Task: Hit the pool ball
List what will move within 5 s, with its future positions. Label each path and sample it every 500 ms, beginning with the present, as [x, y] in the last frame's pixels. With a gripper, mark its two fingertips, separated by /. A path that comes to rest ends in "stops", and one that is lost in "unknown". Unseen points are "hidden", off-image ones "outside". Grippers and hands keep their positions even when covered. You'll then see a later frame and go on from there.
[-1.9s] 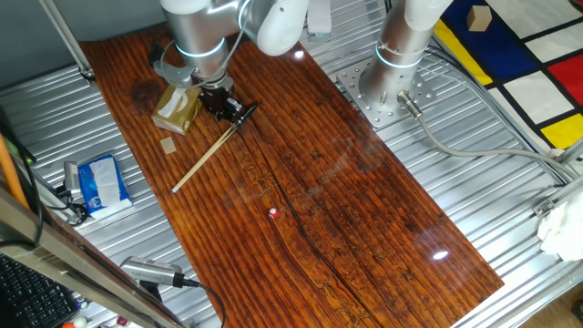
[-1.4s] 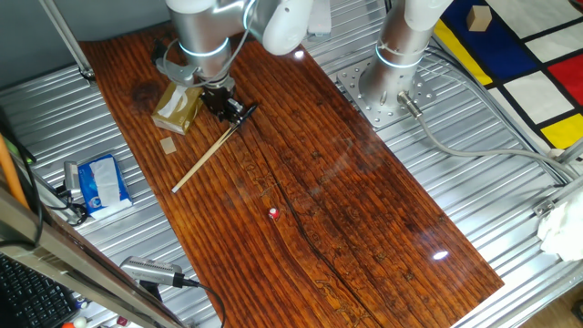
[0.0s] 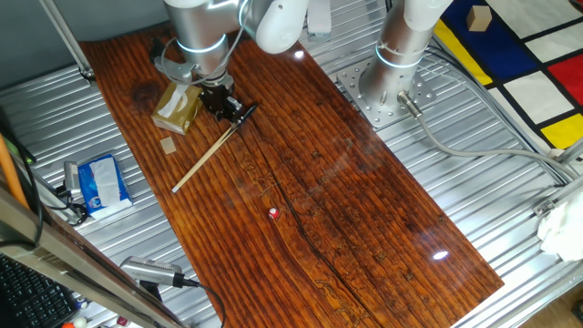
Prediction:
gripper: [232, 126]/[221, 120] [233, 125]/[221, 120] [237, 126]/[225, 121] [237, 128]/[226, 123] [235, 128]/[228, 125] [233, 127]/[229, 125] [233, 125]/[228, 123] [230, 122]/[225, 121] [224, 120]/[219, 119] [219, 117]/[213, 116] [216, 115]/[210, 115]

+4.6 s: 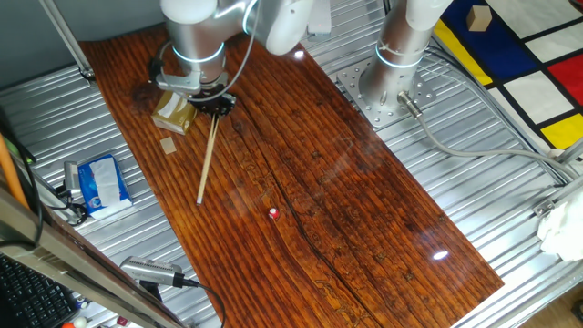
small wooden pool cue with black handle: [210, 147] [211, 146] [213, 145] [215, 146] [216, 146] [216, 148] [218, 151] [222, 156] [226, 161] [233, 164] [236, 169]
small red and white pool ball: [274, 213] [274, 213] [274, 213] [274, 213] [274, 213] [274, 213] [274, 213] [274, 213] [274, 213] [274, 213] [283, 225]
gripper: [218, 117]/[212, 116] [215, 115]/[209, 115] [208, 113]/[203, 115] [203, 113]/[198, 115] [198, 115]/[193, 118] [196, 118]/[191, 121] [197, 121]/[192, 124] [202, 124]/[197, 127] [206, 130]/[201, 133] [211, 133]/[207, 136] [214, 138]/[209, 141]

